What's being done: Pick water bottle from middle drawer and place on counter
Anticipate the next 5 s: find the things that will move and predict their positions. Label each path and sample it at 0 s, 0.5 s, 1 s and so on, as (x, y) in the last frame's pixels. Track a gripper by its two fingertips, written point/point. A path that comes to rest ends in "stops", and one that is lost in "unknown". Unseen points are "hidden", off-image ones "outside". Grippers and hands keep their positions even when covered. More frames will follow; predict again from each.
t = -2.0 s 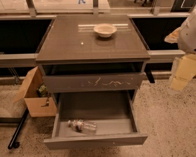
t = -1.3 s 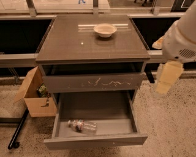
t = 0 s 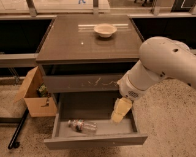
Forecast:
gripper with yellow fingers: (115, 123)/(116, 108) (107, 132)/(108, 117) (100, 139)/(101, 124) (94, 139)/(97, 125) (93, 138)/(96, 125) (90, 134)/(92, 121) (87, 130)/(89, 119) (84, 131)/(86, 119) (83, 131)/(85, 121) (81, 132)/(83, 122) (81, 130)/(83, 123)

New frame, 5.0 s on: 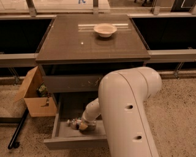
clear plastic water bottle: (82, 125) (83, 123) (82, 119) (83, 115) (85, 116) (88, 104) (92, 87) (91, 83) (91, 71) (91, 57) (90, 51)
gripper with yellow fingers: (81, 130)/(83, 123) (82, 128)/(83, 121) (81, 124)/(82, 117) (81, 120)/(83, 111) (83, 121)/(85, 112) (86, 110)/(88, 99) (91, 94)/(93, 82) (91, 90)/(93, 78) (91, 78)/(92, 66) (90, 64)/(91, 51) (90, 59)/(91, 45)

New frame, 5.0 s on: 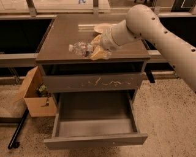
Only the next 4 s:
clear plastic water bottle: (90, 51) (87, 45) (81, 37) (80, 39) (80, 41) (80, 41) (82, 42) (84, 40) (87, 39)
gripper with yellow fingers: (90, 59)/(91, 45) (87, 52)/(88, 40) (81, 44)/(82, 33) (79, 46)/(80, 35) (78, 47)/(80, 37) (78, 47)/(80, 37) (78, 47)/(80, 37) (79, 46)/(81, 34) (80, 46)/(81, 31)

